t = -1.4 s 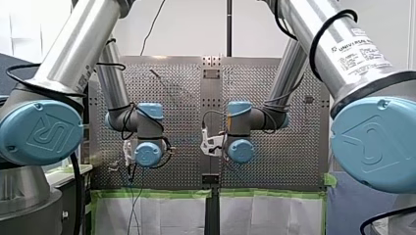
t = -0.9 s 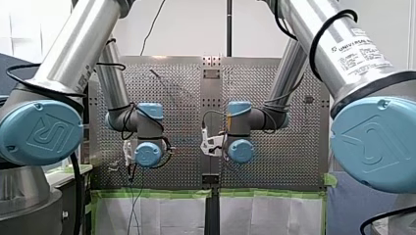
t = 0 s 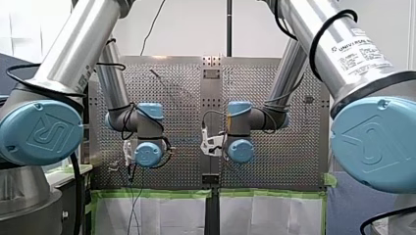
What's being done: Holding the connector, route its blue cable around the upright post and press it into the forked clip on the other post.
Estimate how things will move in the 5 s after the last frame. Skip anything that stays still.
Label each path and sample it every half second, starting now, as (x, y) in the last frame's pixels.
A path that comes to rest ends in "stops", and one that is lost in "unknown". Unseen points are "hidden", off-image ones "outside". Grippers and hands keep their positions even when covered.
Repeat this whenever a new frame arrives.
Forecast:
blue cable with connector: (160, 162) (160, 162) (160, 162) (160, 162) (160, 162) (160, 162) (160, 162) (160, 162) (160, 163) (160, 166) (161, 171)
robot's right gripper: (223, 138) (223, 138) (223, 138) (223, 138) (223, 138) (223, 138) (223, 138) (223, 138) (223, 141) (223, 150) (223, 150)

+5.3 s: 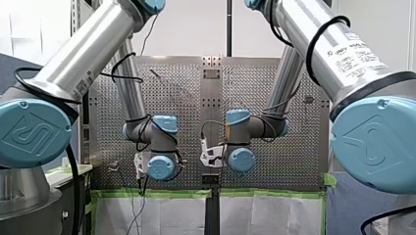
blue cable with connector: (161, 174) (159, 168) (157, 162) (152, 153) (147, 143) (143, 133) (137, 123) (130, 116) (127, 118) (128, 122) (133, 126)
robot's left gripper: (174, 156) (171, 158) (166, 141) (158, 124) (148, 109) (145, 83) (139, 58) (135, 37) (130, 48) (131, 61) (136, 70)
robot's right gripper: (223, 150) (225, 142) (223, 120) (220, 96) (217, 68) (214, 67) (214, 65) (210, 57) (207, 57) (206, 56) (202, 60)

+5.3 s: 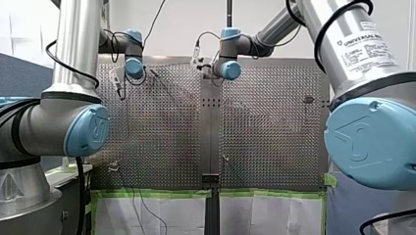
blue cable with connector: (135, 129) (138, 131) (144, 133) (150, 136) (155, 139) (160, 141) (164, 143) (167, 142) (170, 142) (172, 142) (174, 142)
robot's left gripper: (137, 74) (139, 81) (141, 87) (143, 89) (143, 90) (145, 94) stops
robot's right gripper: (201, 64) (201, 74) (203, 92) (203, 109) (205, 131) (209, 150) (213, 163) (224, 178) (243, 191) (251, 211) (256, 230)

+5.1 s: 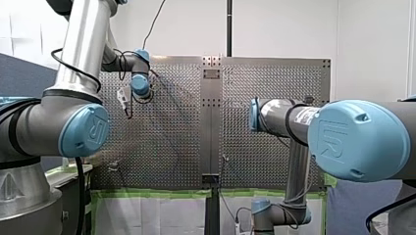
blue cable with connector: (174, 142) (174, 140) (174, 139) (174, 137) (174, 135) stops
robot's right gripper: outside (256, 228) (258, 219) (258, 206) (255, 184) (259, 168) (261, 151) (262, 146) (264, 157) stops

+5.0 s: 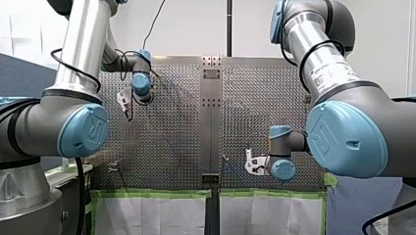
robot's left gripper: (145, 98) (149, 100) (152, 105) (152, 108) (152, 122) (151, 127) (154, 131) (155, 129) (150, 130) (148, 135) (149, 140)

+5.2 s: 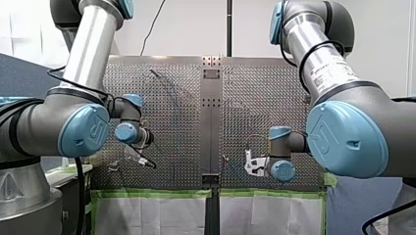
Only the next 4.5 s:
robot's left gripper: (150, 139) (154, 129) (150, 120) (144, 109) (137, 91) (136, 75) (141, 56) (151, 57) (168, 69) (177, 70)

